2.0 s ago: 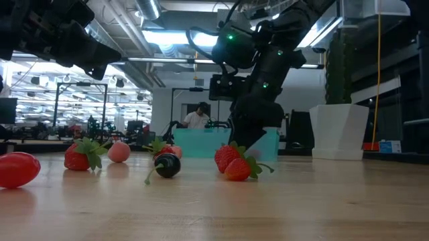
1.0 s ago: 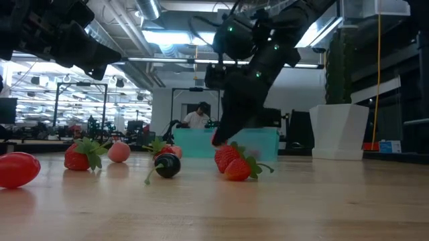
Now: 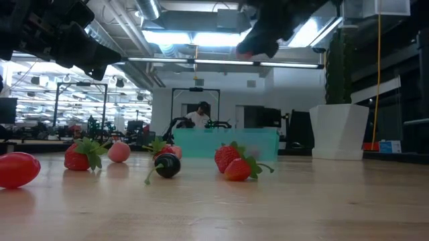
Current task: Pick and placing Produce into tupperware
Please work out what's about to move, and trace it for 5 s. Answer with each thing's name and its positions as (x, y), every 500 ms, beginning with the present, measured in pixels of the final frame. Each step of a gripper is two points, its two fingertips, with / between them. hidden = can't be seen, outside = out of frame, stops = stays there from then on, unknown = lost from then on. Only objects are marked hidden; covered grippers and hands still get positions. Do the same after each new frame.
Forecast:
pink round fruit: (245, 51) (285, 37) (322, 25) (309, 53) (301, 61) (289, 68) (265, 89) (241, 109) (232, 130) (232, 142) hidden
robot's right gripper: (240, 54)/(239, 58) (279, 37)/(275, 42) (318, 22)/(309, 29) (300, 52)/(297, 57) (295, 59)/(293, 63) (281, 68)/(281, 71) (247, 98)/(250, 99) (228, 119)/(230, 119) (224, 133)/(226, 134) (224, 140)/(226, 141) (223, 140)/(227, 141)

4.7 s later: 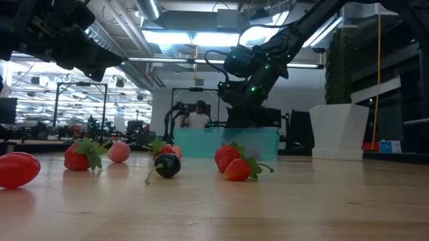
robot's left gripper: (121, 62)/(121, 62) (121, 62)/(121, 62) (121, 62)/(121, 62) (122, 61)/(122, 61) (126, 53)/(126, 53) (144, 54)/(144, 54) (158, 59)/(155, 54) (150, 71)/(146, 67) (136, 98)/(128, 97) (120, 124)/(112, 125) (118, 145)/(110, 148)
robot's right gripper: (224, 140)/(226, 141) (223, 140)/(227, 141) (230, 117)/(234, 121) (269, 54)/(268, 61) (310, 52)/(303, 61) (313, 71)/(308, 78) (314, 77)/(309, 85) (315, 77)/(310, 85) (315, 78)/(310, 85) (317, 84)/(312, 91) (317, 84)/(311, 91)

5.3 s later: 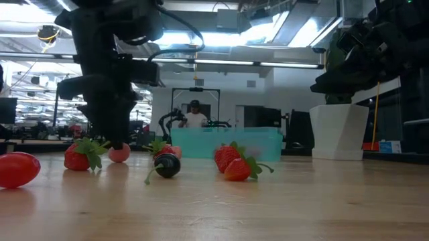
pink round fruit: (119, 152) (116, 152) (114, 152) (115, 142) (120, 116) (127, 70) (123, 60) (115, 59) (128, 71) (131, 72) (148, 77)
robot's left gripper: (125, 144)/(118, 147) (119, 152)/(111, 155) (113, 163)/(105, 167) (110, 164)/(106, 166) (120, 128)/(116, 128) (132, 77)/(128, 75) (130, 65)/(126, 62) (124, 66)/(119, 62) (136, 78)/(135, 76) (136, 79)/(136, 78) (154, 85)/(154, 84)

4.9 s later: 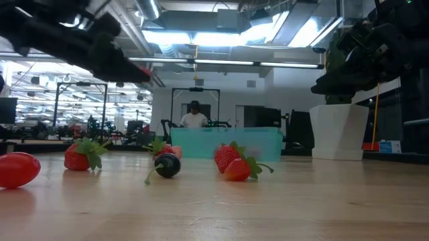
pink round fruit: (142, 75) (170, 87) (188, 99) (197, 109) (196, 119) (194, 130) (193, 140) (198, 148) stops
robot's left gripper: (149, 81)/(150, 80) (173, 92)/(175, 91) (193, 104)/(194, 104) (197, 114)/(197, 114) (199, 128)/(199, 128) (194, 136)/(195, 136) (194, 140)/(194, 140) (195, 135)/(196, 135) (196, 91)/(197, 89) (180, 85)/(178, 81) (173, 79)/(170, 75)

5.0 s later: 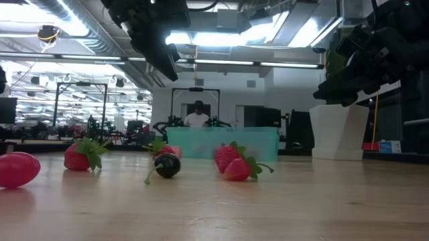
peach-coloured round fruit: (174, 153) (174, 153) (174, 153) (174, 153) (174, 153) (174, 153) (174, 153) (182, 153) (184, 153) (183, 147) (175, 123)
robot's left gripper: (173, 79)/(170, 75) (177, 94)/(174, 93) (173, 117)/(170, 116) (171, 137)/(168, 139) (178, 136)/(176, 137) (178, 136)/(176, 137) (172, 145)/(171, 146) (174, 157)/(173, 158) (176, 159)/(175, 160) (177, 154)/(176, 154) (178, 117)/(177, 116)

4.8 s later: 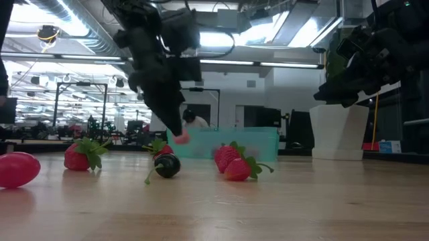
peach-coloured round fruit: (181, 137) (165, 104) (149, 71) (129, 58) (136, 69) (142, 80) (151, 88) (166, 97) (185, 111) (192, 124) (189, 136)
robot's left gripper: (178, 134)/(178, 134) (161, 98)/(160, 98) (148, 66)/(147, 65) (128, 58)/(126, 57) (137, 71)/(136, 70) (142, 83)/(142, 82) (148, 92)/(148, 91) (166, 94)/(167, 93) (186, 109)/(186, 109) (194, 122)/(195, 122) (184, 130)/(184, 130)

